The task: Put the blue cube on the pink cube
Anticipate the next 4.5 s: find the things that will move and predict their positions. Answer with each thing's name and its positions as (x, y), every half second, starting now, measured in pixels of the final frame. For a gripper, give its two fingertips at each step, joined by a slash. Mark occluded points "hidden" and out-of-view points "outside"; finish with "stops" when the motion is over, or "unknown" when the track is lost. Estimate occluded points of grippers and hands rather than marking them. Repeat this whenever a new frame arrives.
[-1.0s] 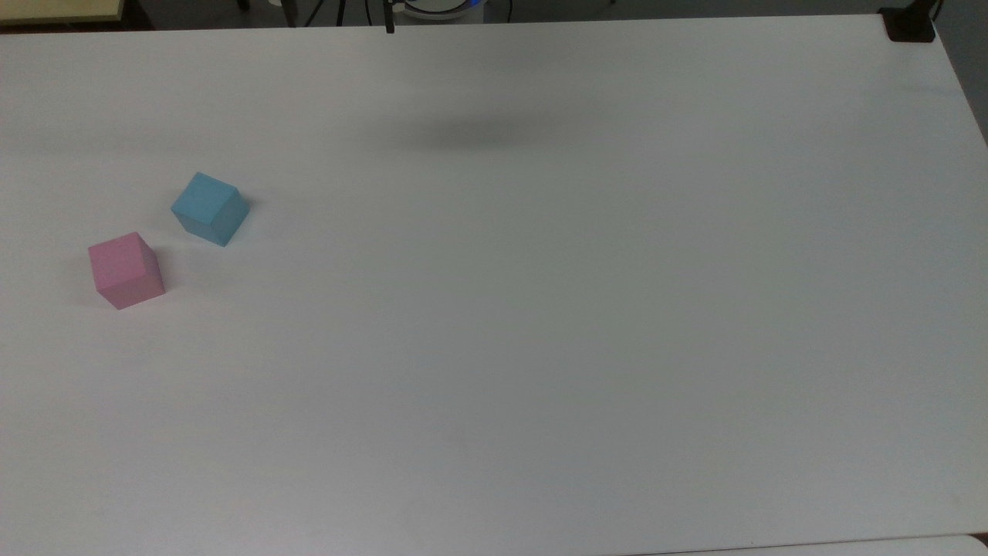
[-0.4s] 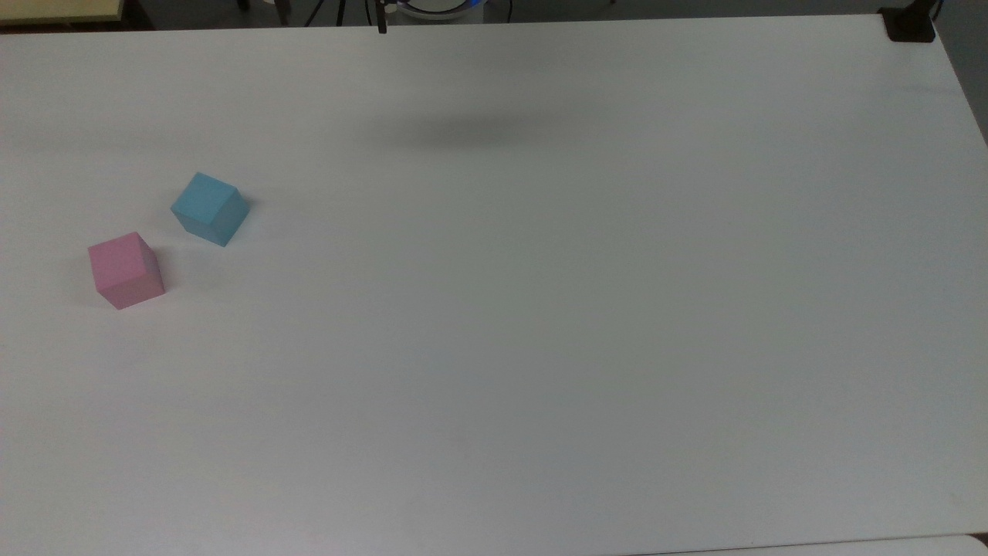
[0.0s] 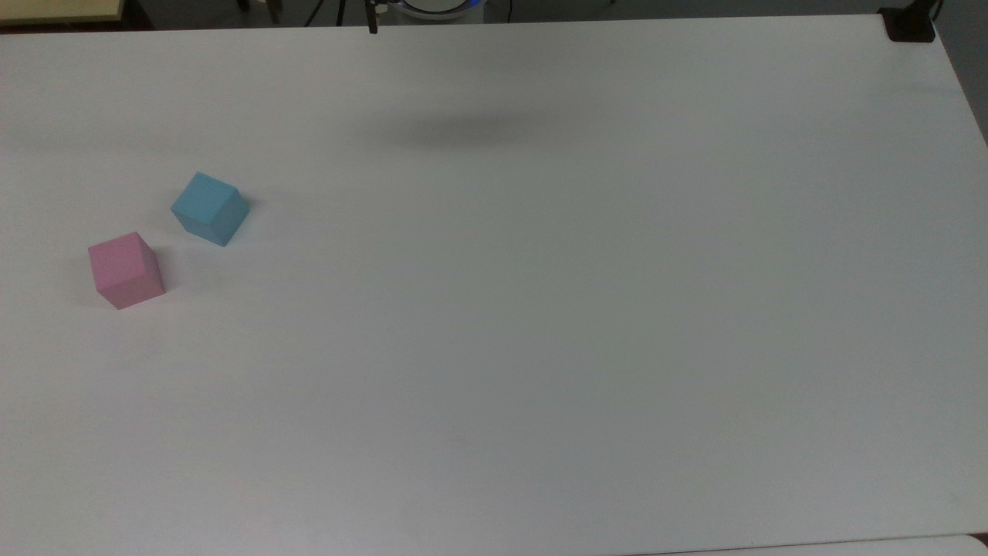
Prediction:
blue cube: (210, 208) (210, 208) (210, 208) (210, 208) (200, 208) (148, 209) (129, 229) (103, 241) stops
gripper: (280, 20)/(367, 29) (189, 45)/(267, 65) (148, 141)/(211, 166) (175, 180)/(232, 205) (195, 201)/(239, 219) (133, 196)/(174, 207) (107, 225)/(153, 226) (80, 235)/(130, 234) (55, 230)/(136, 229) (62, 158)/(153, 160)

